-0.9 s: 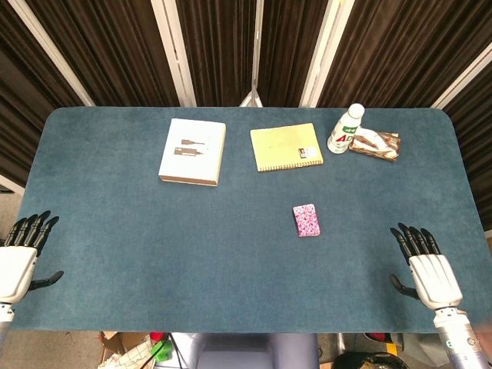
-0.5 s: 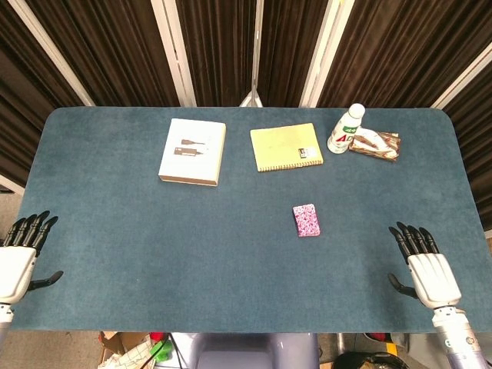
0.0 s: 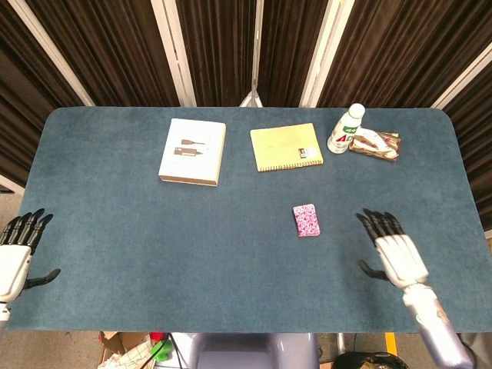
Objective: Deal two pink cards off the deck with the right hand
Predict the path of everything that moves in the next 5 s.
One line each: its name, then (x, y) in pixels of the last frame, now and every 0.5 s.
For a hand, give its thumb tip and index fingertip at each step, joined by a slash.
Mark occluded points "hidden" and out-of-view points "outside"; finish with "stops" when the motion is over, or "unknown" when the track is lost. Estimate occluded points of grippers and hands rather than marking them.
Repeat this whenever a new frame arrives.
pink patterned card: (306, 220) (306, 220) (306, 220) (306, 220) (306, 220) (306, 220) (307, 221) (306, 219) (324, 208) (342, 215) hidden
right robot hand: (359, 261)/(357, 214) (317, 249)/(308, 203) (301, 243)/(291, 202) (301, 237)/(293, 200) (307, 238)/(298, 200) (309, 238)/(299, 201) (310, 238)/(302, 203) (309, 235)/(302, 201) (327, 228)/(322, 191) (343, 232)/(339, 198) (334, 236)/(329, 197)

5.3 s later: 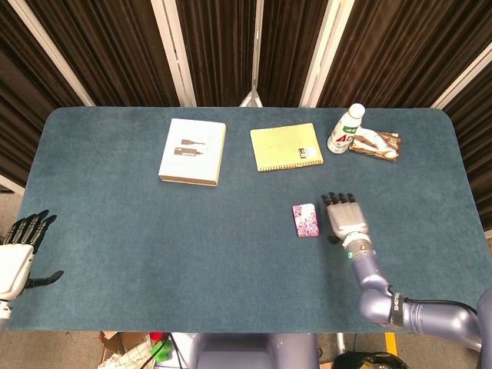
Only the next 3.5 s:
pink patterned card: (306, 220) (306, 220) (306, 220) (305, 221) (304, 221) (290, 228) (270, 238) (264, 242)
right robot hand: (328, 238)/(323, 197) (317, 239)/(309, 200) (311, 239)/(303, 201) (310, 239)/(302, 205) (310, 238)/(303, 204) (298, 244)/(290, 209) (280, 255)/(269, 218) (280, 259)/(265, 218)

